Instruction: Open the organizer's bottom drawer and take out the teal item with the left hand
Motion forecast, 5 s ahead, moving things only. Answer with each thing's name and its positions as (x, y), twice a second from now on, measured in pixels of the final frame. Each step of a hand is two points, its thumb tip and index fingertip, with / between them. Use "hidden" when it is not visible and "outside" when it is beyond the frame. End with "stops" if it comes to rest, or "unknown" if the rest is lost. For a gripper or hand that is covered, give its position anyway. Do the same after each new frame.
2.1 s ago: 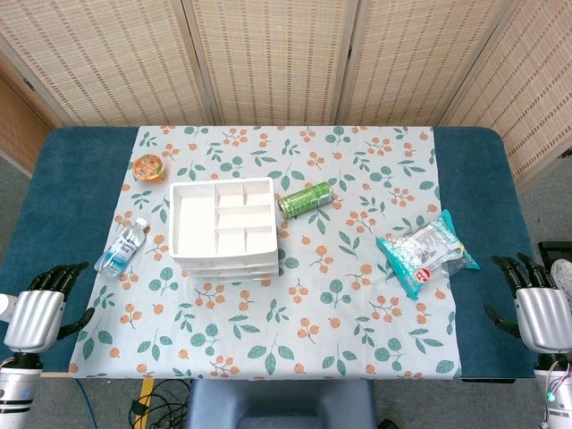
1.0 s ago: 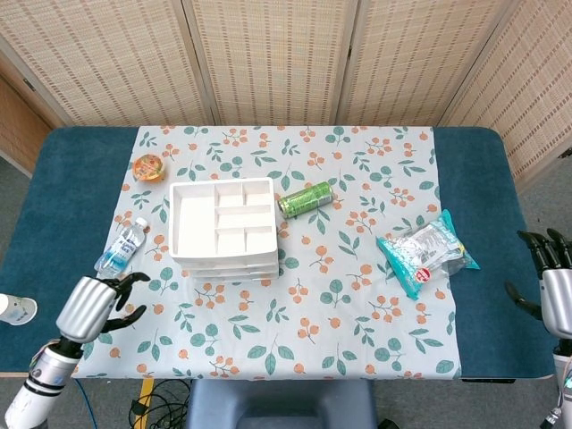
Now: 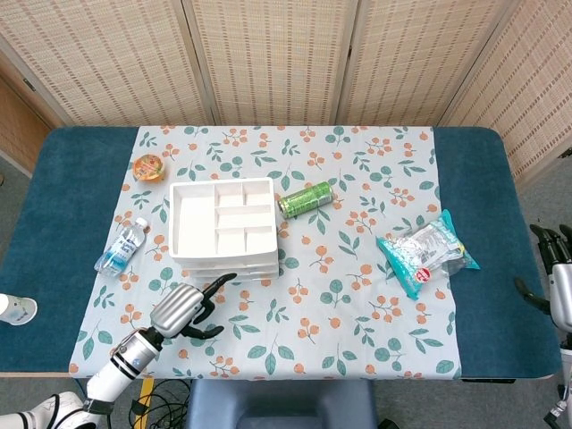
left hand: (223, 328)/(236, 275) (235, 337)/(246, 283) (240, 326)/(243, 275) (244, 323)/(243, 273) (248, 321)/(245, 273) (253, 321)/(247, 272) (255, 316)/(249, 270) (256, 313)/(251, 270) (255, 313)/(253, 272) (255, 321)/(254, 280) (254, 329)/(254, 286)

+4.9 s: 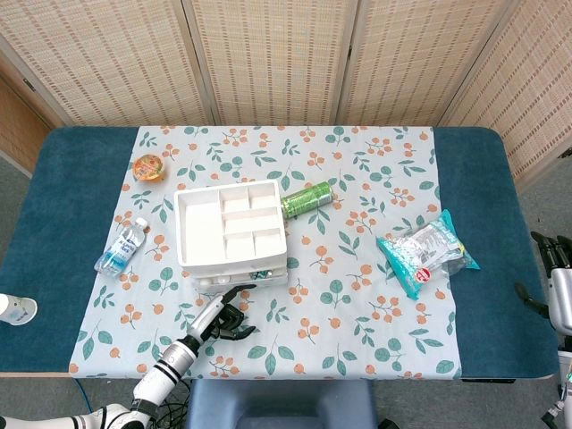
clear plastic drawer: (240, 263) (240, 263) (240, 263) (240, 263) (240, 263) (240, 263) (241, 270) (241, 275) (241, 281) (242, 287) (242, 291)
small teal cube: (261, 270) (261, 270) (261, 270) (261, 270) (261, 270) (261, 270) (262, 279) (263, 285) (264, 291) (264, 297) (265, 300)
small black block: hidden hidden hidden hidden hidden hidden (273, 270) (273, 272) (274, 277) (274, 282) (275, 285)
left hand: (255, 327)/(256, 286) (251, 334)/(249, 286) (243, 337)/(246, 289) (227, 330)/(232, 282) (222, 324)/(226, 278) (223, 323)/(230, 282) (223, 326)/(229, 292) (224, 331)/(230, 299) (224, 337)/(231, 305) (224, 343)/(231, 312) (223, 348)/(232, 316)

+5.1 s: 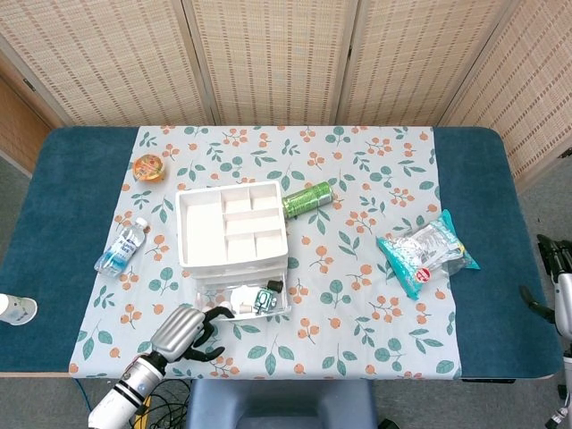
left hand: (223, 349)/(232, 317) (223, 351)/(232, 321) (222, 355)/(233, 321) (221, 354)/(233, 316) (218, 345)/(229, 310) (217, 321)/(230, 296) (223, 305)/(240, 287) (234, 306)/(255, 291) (242, 309)/(264, 298) (245, 309)/(268, 297) (247, 309)/(269, 298)
right hand: (521, 287)/(538, 236) (522, 288)/(539, 237) (523, 289)/(540, 238) (523, 288)/(541, 237) (521, 286)/(539, 235) (519, 282)/(534, 230) (517, 279)/(530, 226) (518, 280)/(531, 227) (520, 283)/(533, 231) stops

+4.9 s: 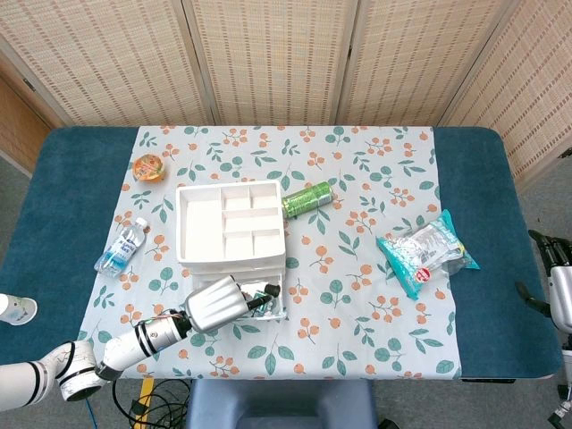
small teal cube: (261, 304) (261, 304) (261, 304) (260, 303) (250, 299) (236, 293) (227, 291) stops
left hand: (247, 309)/(270, 298) (247, 310)/(267, 300) (248, 311)/(270, 300) (248, 311)/(266, 302) (240, 307)/(257, 296) (229, 304)/(245, 288) (223, 302)/(240, 289) (227, 302)/(249, 285) (228, 302)/(248, 287) (228, 302)/(244, 289) (227, 301)/(242, 290)
right hand: (517, 283)/(529, 231) (519, 286)/(532, 234) (522, 288)/(535, 236) (523, 287)/(538, 235) stops

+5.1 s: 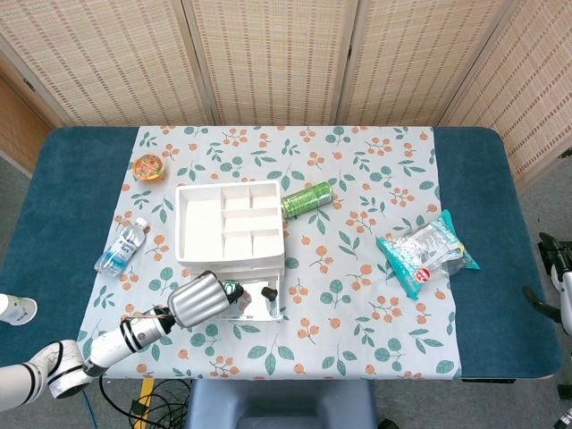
small teal cube: (228, 291) (228, 291) (229, 291) (228, 291) (228, 291) (226, 291) (207, 288) (165, 283) (141, 299) (145, 309) (152, 312)
left hand: (227, 301)/(241, 290) (228, 301)/(243, 289) (229, 301)/(245, 291) (230, 301)/(245, 291) (230, 301)/(244, 290) (233, 301)/(241, 290) (213, 297)/(219, 282) (175, 286)/(172, 270) (150, 300)/(145, 282) (149, 314)/(149, 290) (136, 318)/(141, 280)
right hand: (525, 288)/(541, 234) (526, 287)/(542, 234) (527, 289)/(545, 235) (528, 289)/(546, 235) (529, 290)/(548, 237) (529, 290)/(548, 235) (520, 290)/(535, 236) (490, 297)/(492, 242) (480, 300)/(479, 248) stops

